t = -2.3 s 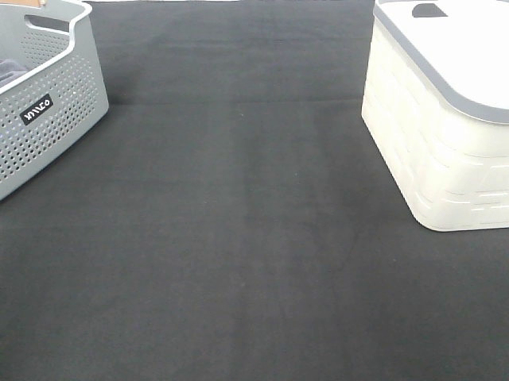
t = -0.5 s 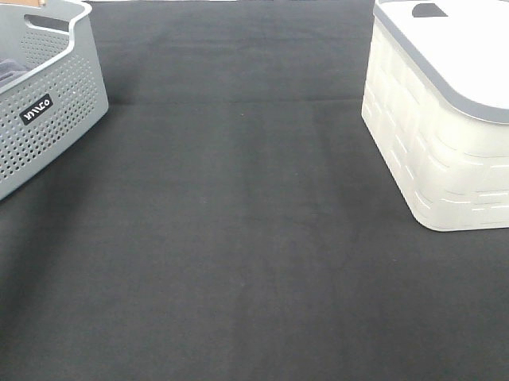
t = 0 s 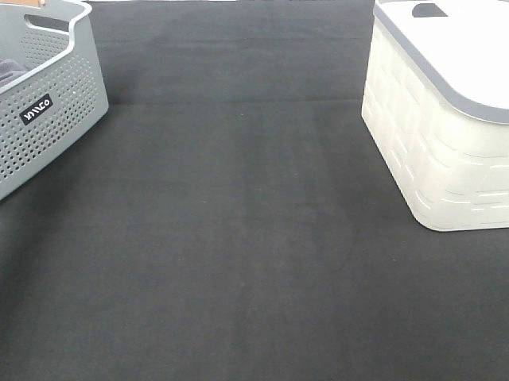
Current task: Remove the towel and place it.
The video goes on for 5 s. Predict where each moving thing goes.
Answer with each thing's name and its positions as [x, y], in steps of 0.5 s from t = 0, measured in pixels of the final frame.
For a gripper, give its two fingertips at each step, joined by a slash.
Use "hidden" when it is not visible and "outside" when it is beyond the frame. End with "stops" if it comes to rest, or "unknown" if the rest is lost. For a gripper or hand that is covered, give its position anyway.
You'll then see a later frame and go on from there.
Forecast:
grey-purple towel: [8, 75] [8, 75] [8, 75] [8, 75] [8, 75] [10, 70] hidden hidden hidden [105, 42] [138, 70]

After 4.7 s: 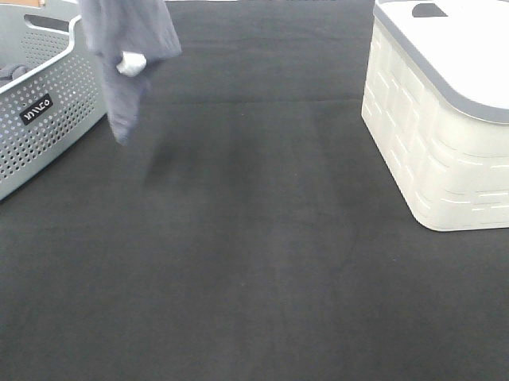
grey-purple towel: [126, 48] [143, 81] [141, 98] [146, 101] [151, 99] stops
right gripper: outside outside [493, 184]/[493, 175] [330, 169]/[336, 159] [196, 157]/[219, 146] [182, 161]/[208, 150] [186, 167]/[212, 157] [189, 173]/[216, 164] [192, 171]/[210, 164] [196, 165]/[201, 162] [189, 155]/[194, 152]

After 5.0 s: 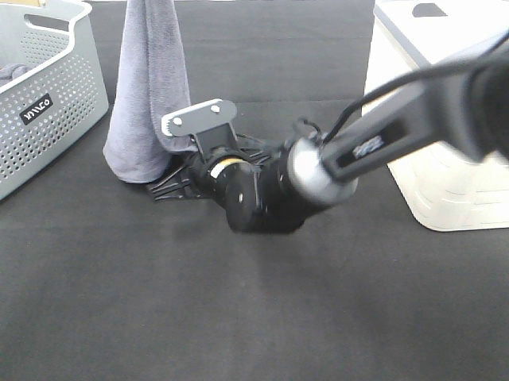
grey-purple towel: [149, 97] [163, 79] [191, 71] [211, 70] [226, 70] [219, 51] [224, 84] [227, 128] [218, 157] [209, 185] [206, 206]
left gripper: outside outside outside outside outside outside outside [115, 109]/[115, 116] [93, 160]/[93, 166] [70, 211]/[70, 216] [60, 234]/[60, 240]
right gripper: [189, 155]/[194, 152] [186, 157]/[190, 154] [271, 70]/[274, 65] outside outside outside outside [336, 121]/[336, 116] [327, 180]/[327, 175] [318, 239]/[318, 234] [316, 277]/[316, 266]

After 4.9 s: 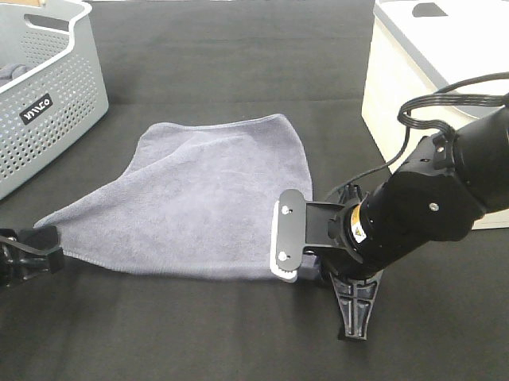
left gripper: [57, 234]/[57, 240] [77, 236]/[78, 242] [71, 248]/[72, 256] [96, 189]/[94, 197] [113, 99]/[113, 107] outside outside outside outside outside outside
right gripper: [315, 275]/[315, 268] [325, 291]/[323, 247] [340, 249]/[340, 194] [338, 234]/[340, 184] [332, 218]/[335, 172] [305, 155]/[296, 127] outside outside outside outside outside

